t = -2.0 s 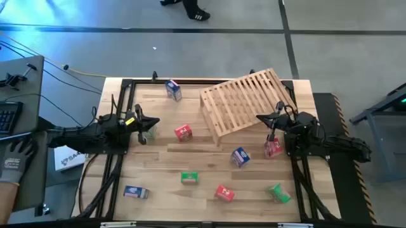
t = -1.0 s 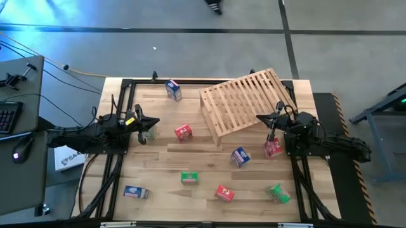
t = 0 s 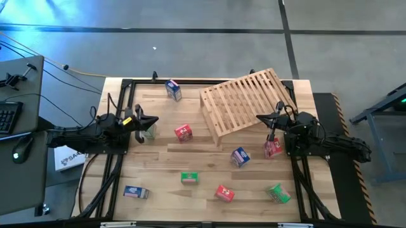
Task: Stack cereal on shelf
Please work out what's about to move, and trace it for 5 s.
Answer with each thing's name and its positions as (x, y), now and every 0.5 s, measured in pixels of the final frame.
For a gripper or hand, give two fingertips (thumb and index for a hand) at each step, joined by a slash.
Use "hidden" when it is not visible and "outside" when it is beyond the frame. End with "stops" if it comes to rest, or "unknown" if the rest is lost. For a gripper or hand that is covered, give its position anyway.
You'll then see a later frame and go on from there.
red cereal box: (183, 133) (183, 133) (183, 133) (183, 133) (183, 133) (183, 132) (186, 124) (196, 99) (204, 84) (210, 85) (210, 86)
robot's left gripper: (159, 118)/(159, 118) (165, 122)/(165, 123) (177, 122)/(179, 130) (184, 121)/(188, 130) (181, 124)/(185, 134) (180, 128)/(182, 135) (182, 123)/(183, 129) (188, 87)/(191, 93) (200, 80)/(202, 85) (204, 81)/(206, 86) (205, 82)/(207, 90)

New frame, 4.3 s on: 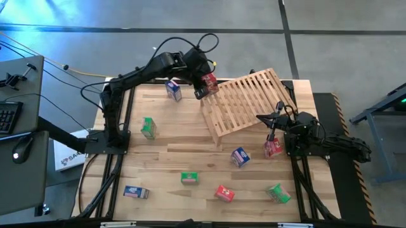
robot's left gripper: (204, 81)/(206, 85) (205, 82)/(207, 89) (207, 80)/(209, 88) (205, 79)/(206, 88) (197, 103)/(198, 104) (192, 115)/(192, 115) (191, 119)/(191, 119) (189, 113)/(189, 113) stops
robot's right gripper: (256, 116)/(256, 116) (256, 116)/(256, 116) (256, 116)/(256, 116) (256, 116)/(256, 116) (256, 116)/(256, 116) (256, 116)/(256, 116) (256, 116)/(256, 116) (259, 115)/(259, 115) (264, 116)/(264, 116) (261, 117)/(261, 117) (256, 124)/(256, 119)

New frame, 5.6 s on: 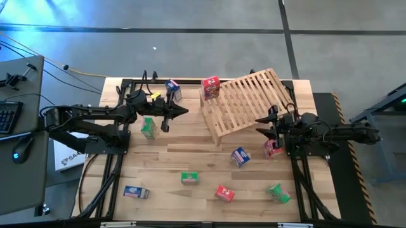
blue cereal box: (240, 157) (240, 157) (240, 157) hidden hidden (226, 155) (224, 124) (226, 95) (230, 86) stops
robot's left gripper: (189, 110)/(189, 110) (189, 110)/(189, 110) (189, 110)/(189, 110) (189, 110)/(189, 110) (189, 110)/(189, 110) (189, 113)/(189, 113) (189, 112)/(189, 112) (188, 102)/(188, 102) stops
robot's right gripper: (256, 128)/(255, 120) (245, 137)/(246, 128) (239, 153)/(247, 145) (236, 159)/(246, 152) (236, 161)/(244, 155) (230, 166)/(234, 160) (229, 127)/(230, 119) (238, 93)/(238, 86) (234, 90)/(233, 83) (232, 89)/(232, 80) (228, 83)/(228, 72)

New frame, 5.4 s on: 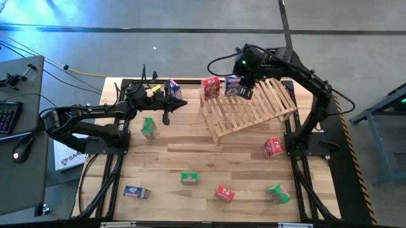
robot's left gripper: (188, 102)/(188, 102) (188, 102)/(188, 102) (188, 102)/(188, 102) (188, 102)/(188, 102) (188, 102)/(188, 102) (188, 102)/(188, 102) (188, 102)/(188, 102) (188, 102)/(188, 102) (188, 104)/(188, 104) (189, 111)/(189, 112) (190, 113)/(190, 113)
robot's right gripper: (242, 81)/(244, 77) (245, 88)/(246, 88) (240, 82)/(240, 82) (244, 88)/(244, 88) (237, 90)/(237, 90) (229, 96)/(229, 96) (229, 93)/(229, 93) (227, 101)/(227, 101) (223, 133)/(223, 133) (210, 167)/(210, 157) (192, 182)/(193, 169)

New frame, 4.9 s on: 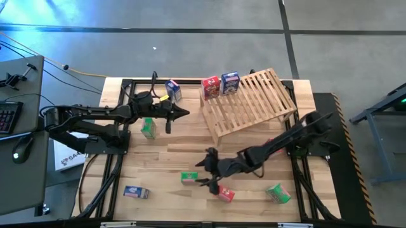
green cereal box: (189, 178) (189, 178) (188, 180) (193, 173) (215, 142) (239, 109) (248, 93) (251, 87) (250, 83) stops
plastic bin of red snack bags: hidden hidden hidden hidden hidden hidden hidden (387, 206) (366, 201) (357, 199) (357, 199)
cardboard box of snacks: hidden hidden hidden hidden hidden hidden hidden (371, 205) (352, 201) (343, 199) (343, 199)
robot's left gripper: (190, 113)/(190, 113) (190, 114)/(190, 114) (190, 115)/(190, 115) (185, 115)/(185, 115) (183, 114)/(183, 114) (183, 110)/(183, 110) (183, 105)/(183, 105) (183, 102)/(183, 102) stops
robot's right gripper: (195, 180)/(195, 167) (188, 183)/(189, 169) (190, 185)/(191, 175) (189, 184)/(189, 177) (221, 141)/(220, 132) (243, 111)/(243, 103) (250, 91)/(250, 85) (252, 86)/(252, 80) (250, 84)/(251, 78) (249, 82)/(251, 73) (252, 78)/(255, 69)

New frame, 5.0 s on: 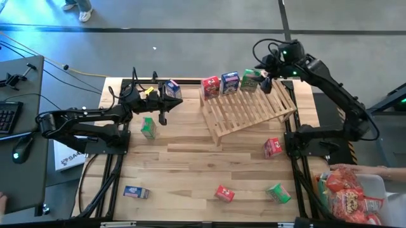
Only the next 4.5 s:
plastic bin of red snack bags: (357, 199) (366, 196) (371, 198) (375, 200) (369, 202) (360, 200) (357, 199) (360, 200) (372, 201) (384, 202)
cardboard box of snacks: (343, 199) (343, 199) (343, 199) (343, 199) (343, 199) (343, 199) (343, 199) (345, 199) (355, 200) (366, 201)
hand on the left: (0, 198)/(2, 193) (0, 191)/(2, 186) (0, 190)/(2, 185) (0, 190)/(2, 184) outside (0, 177)/(3, 172) (3, 165)/(9, 159) (7, 148)/(17, 142) (9, 148)/(20, 144) (11, 148)/(23, 147)
hand on the right: (341, 170)/(330, 167) (367, 168)/(358, 167) (363, 170)/(353, 168) (360, 171)/(348, 169) (354, 175)/(337, 169) (343, 174)/(331, 172) (340, 173)/(327, 170) (340, 172)/(325, 170) outside outside
robot's right gripper: (252, 78)/(255, 69) (260, 74)/(262, 69) (261, 76)/(261, 76) (259, 82)/(259, 82) (262, 83)/(262, 83) (262, 77)/(262, 77) (261, 78)/(261, 78) (257, 71)/(257, 71) (256, 85)/(256, 85) (251, 86)/(251, 86)

